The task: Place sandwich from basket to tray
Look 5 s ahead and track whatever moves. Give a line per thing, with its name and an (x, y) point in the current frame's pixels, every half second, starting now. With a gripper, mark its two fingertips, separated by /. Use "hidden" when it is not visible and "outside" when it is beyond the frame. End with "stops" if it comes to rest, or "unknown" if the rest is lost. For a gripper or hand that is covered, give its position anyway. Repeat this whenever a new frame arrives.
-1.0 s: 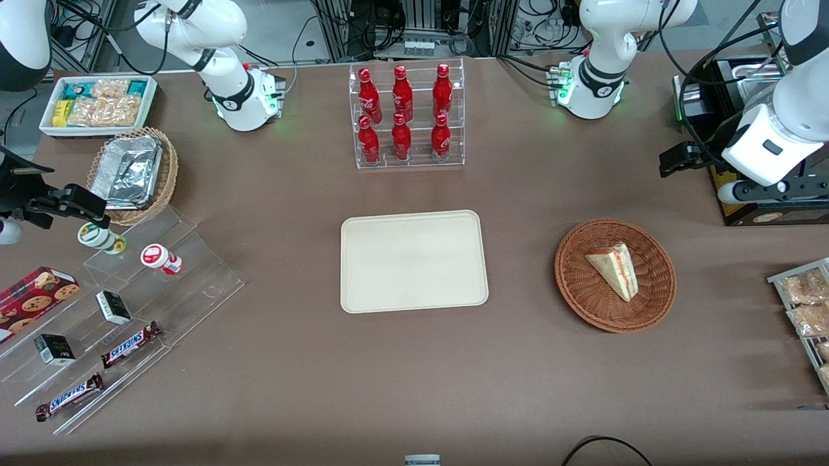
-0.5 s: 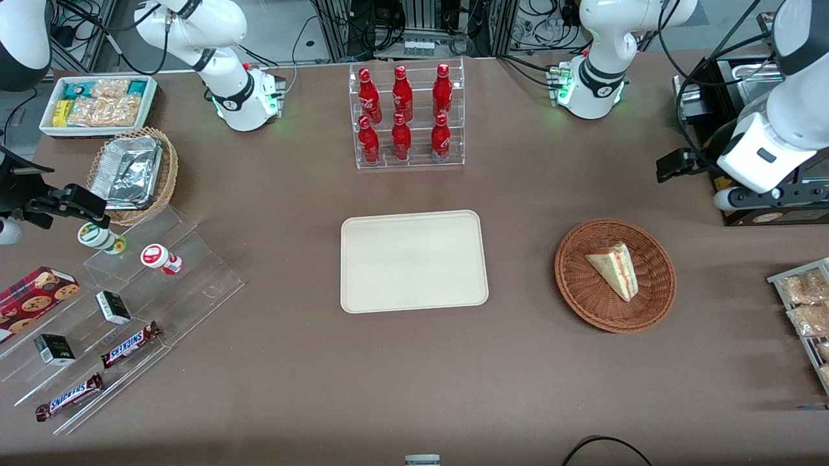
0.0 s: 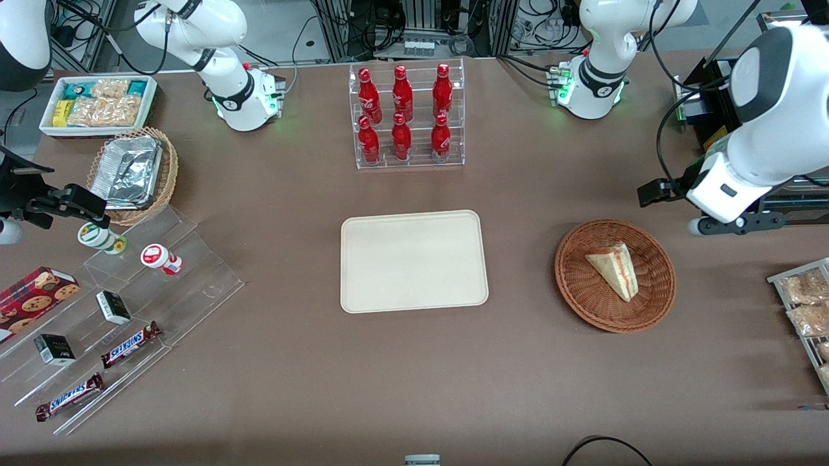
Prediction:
triangular sandwich: (615, 269) (615, 269) (615, 269) (615, 269) (615, 269) (615, 269) (615, 269) (615, 269) (615, 266) (596, 258) (533, 253)
gripper: (643, 203)/(689, 198) (628, 221)/(670, 217) (624, 232)/(663, 227) (623, 240)/(658, 228) (622, 253)/(647, 229) (618, 259)/(640, 234) (607, 264)/(629, 240) (605, 264)/(627, 243) (613, 258)/(620, 251) (598, 241)/(603, 239) (530, 225)/(535, 224)

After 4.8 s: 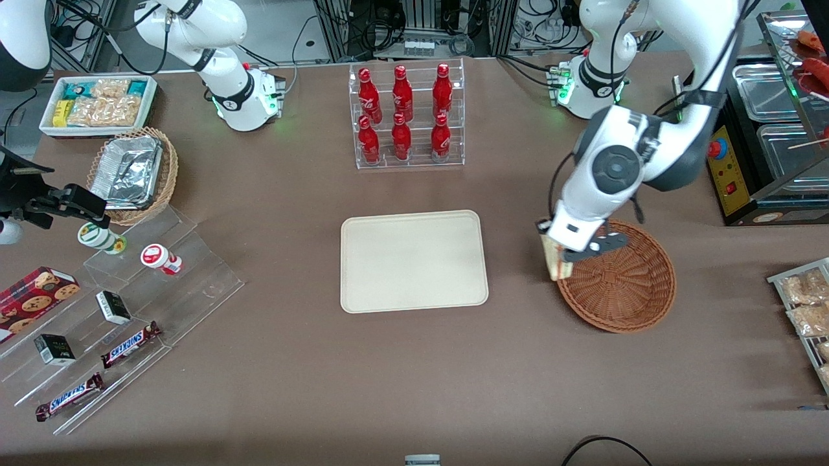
triangular sandwich: (560, 254) (493, 252) (443, 251) (423, 253) stops
gripper: (557, 231)/(563, 229) (491, 224)/(497, 224) (442, 231)/(447, 230) (417, 232)/(422, 230) (415, 239)/(420, 237) (416, 240)/(422, 238) (404, 243)/(432, 235) (405, 239)/(440, 228) (441, 239)/(480, 230) (503, 236)/(547, 236) (540, 231)/(586, 234)

